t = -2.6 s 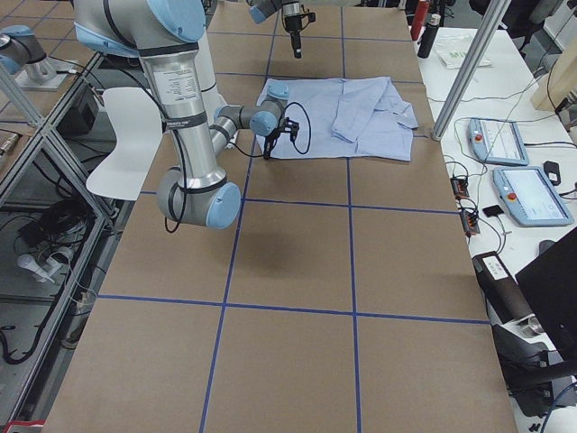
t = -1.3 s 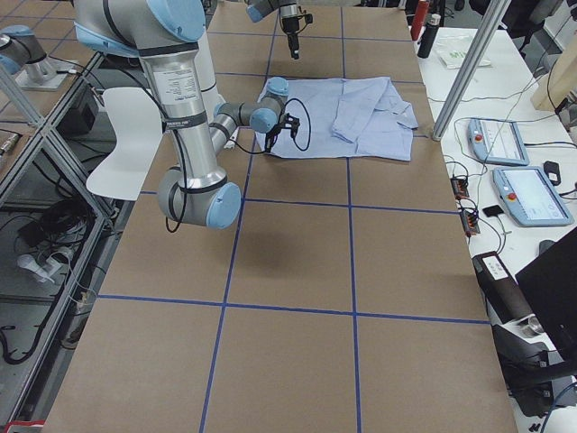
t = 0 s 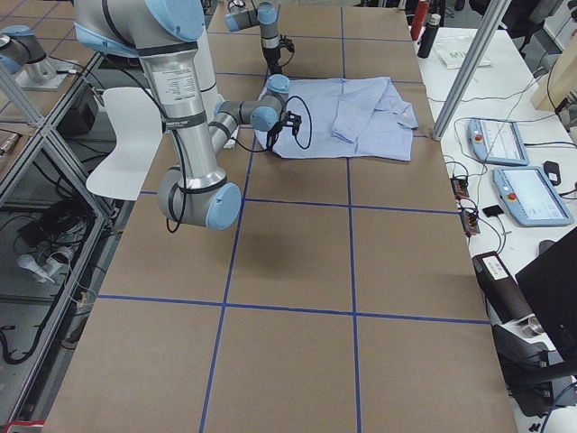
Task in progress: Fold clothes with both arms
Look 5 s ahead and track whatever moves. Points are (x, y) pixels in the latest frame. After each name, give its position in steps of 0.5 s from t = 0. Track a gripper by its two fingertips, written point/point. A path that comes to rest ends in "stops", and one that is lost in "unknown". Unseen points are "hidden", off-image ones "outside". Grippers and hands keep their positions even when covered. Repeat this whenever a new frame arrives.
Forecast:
light blue shirt: (337, 118) (337, 118) (337, 118) (337, 118) (337, 118) (337, 118) (337, 118) (337, 118) (336, 118) (331, 120) (325, 122)
robot's left gripper: (274, 79)/(279, 85) (272, 77)/(277, 85) (272, 76)/(276, 84) (268, 79)/(272, 86) (268, 80)/(271, 86) (269, 79)/(272, 85) (269, 80)/(271, 84) (270, 81)/(270, 81) (268, 82)/(268, 82) (267, 82)/(267, 82) (259, 77)/(259, 77)
robot's right gripper: (270, 150)/(270, 150) (270, 150)/(270, 150) (270, 151)/(270, 151) (271, 151)/(271, 151) (271, 151)/(271, 152) (272, 151)/(272, 152) (273, 152)/(272, 152) (274, 152)/(274, 152) (274, 149)/(274, 149) (265, 144)/(264, 144) (255, 138)/(255, 138)

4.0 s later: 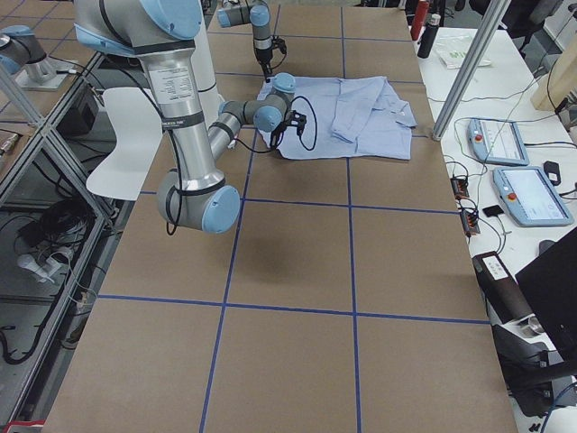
light blue shirt: (336, 118) (331, 120) (324, 122) (322, 123) (324, 124) (328, 124) (334, 124) (338, 123) (342, 123) (344, 123) (346, 123)
robot's left gripper: (268, 82)/(268, 82) (267, 82)/(267, 82) (258, 77)/(258, 77) (246, 73)/(246, 74) (257, 68)/(258, 68) (283, 64)/(283, 64) (304, 58)/(304, 59) (320, 60)/(321, 61) (333, 57)/(333, 57) (345, 62)/(345, 62) (357, 61)/(357, 62)
robot's right gripper: (273, 148)/(273, 149) (264, 144)/(264, 144) (254, 138)/(254, 138) (243, 135)/(243, 136) (262, 135)/(262, 135) (299, 133)/(299, 133) (322, 132)/(322, 133) (338, 129)/(338, 129) (355, 131)/(355, 131) (370, 129)/(370, 129) (383, 130)/(383, 131)

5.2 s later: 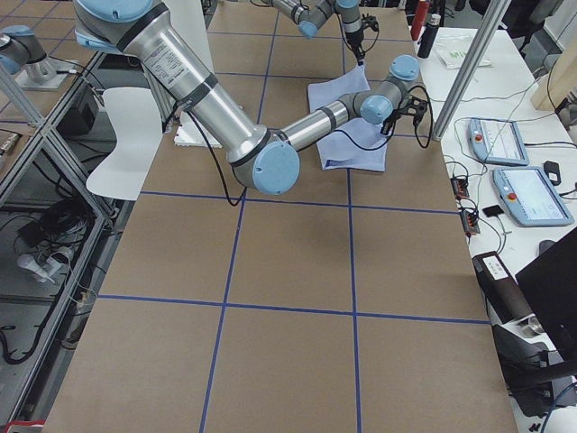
robot's left gripper: (360, 64)/(360, 64) (365, 69)/(365, 69) (365, 72)/(365, 72) (360, 74)/(362, 78) (359, 63)/(365, 73) (356, 58)/(362, 67) (355, 55)/(361, 63) stops
robot's right gripper: (385, 134)/(385, 134) (384, 142)/(384, 142) (379, 145)/(379, 145) (378, 147)/(377, 149) (381, 139)/(374, 154) (360, 136)/(352, 154) (339, 140)/(331, 157) (333, 144)/(326, 161) (332, 146)/(330, 164) (335, 148)/(335, 165) (335, 150)/(336, 167)

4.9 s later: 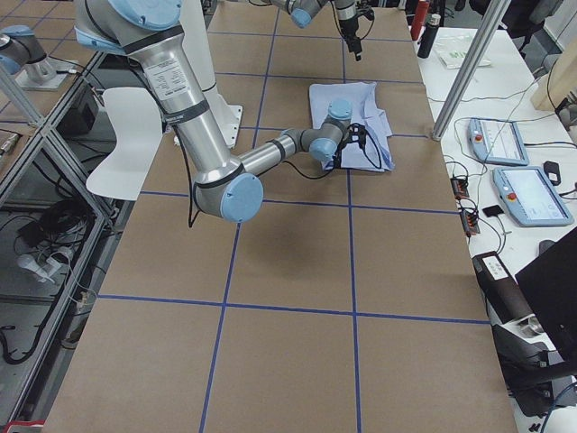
light blue shirt: (351, 126) (350, 126) (349, 126) (346, 128) (334, 138) (319, 146) (301, 152) (283, 157) (275, 160) stops
robot's left gripper: (352, 52)/(358, 60) (352, 52)/(359, 60) (352, 52)/(359, 60) (353, 50)/(360, 58) (353, 50)/(360, 58) (353, 49)/(359, 57) (352, 48)/(359, 56) (350, 49)/(356, 57) (330, 62)/(335, 70) (302, 87)/(307, 93) (293, 100)/(299, 106)
robot's right gripper: (335, 150)/(336, 167) (333, 149)/(334, 165) (330, 154)/(330, 155) (318, 154)/(318, 154) (299, 159)/(299, 159) (267, 160)/(267, 160) (228, 152)/(228, 152) (213, 147)/(213, 153) (246, 132)/(246, 155) (281, 121)/(283, 147) (288, 122)/(290, 147)

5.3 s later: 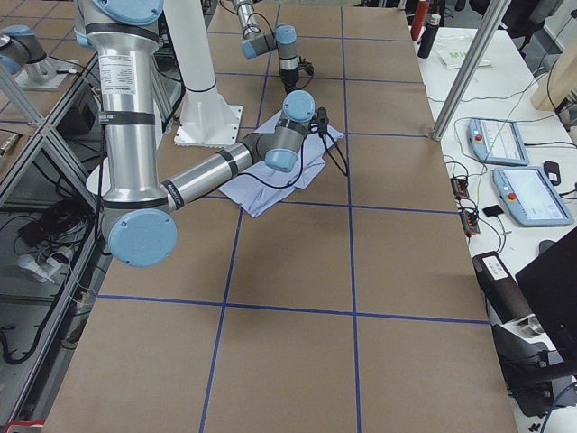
robot's left gripper: (291, 103)/(296, 110) (290, 105)/(294, 111) (287, 107)/(291, 113) (284, 110)/(287, 114) stops

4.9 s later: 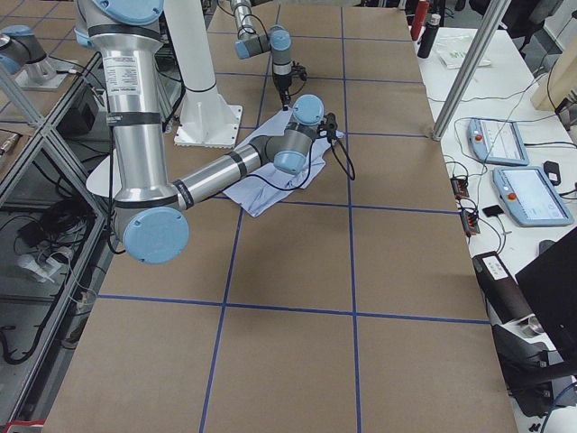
light blue shirt: (275, 160) (282, 154) (291, 149) (305, 145) (320, 140) (330, 138) stops
robot's left gripper: (286, 110)/(286, 110) (292, 103)/(292, 104) (320, 94)/(320, 94) (354, 105)/(355, 105) (378, 106)/(378, 106) (386, 106)/(386, 106) (390, 100)/(391, 102) (386, 92)/(391, 98) (370, 86)/(374, 92) (363, 79)/(366, 85) (362, 79)/(366, 84)
robot's right gripper: (299, 128)/(299, 153) (298, 129)/(299, 154) (298, 130)/(299, 154) (298, 130)/(299, 155) (299, 131)/(299, 155) (300, 133)/(300, 158) (305, 134)/(306, 158) (317, 128)/(317, 150) (328, 123)/(330, 141) (328, 132)/(332, 146) (319, 141)/(325, 153)

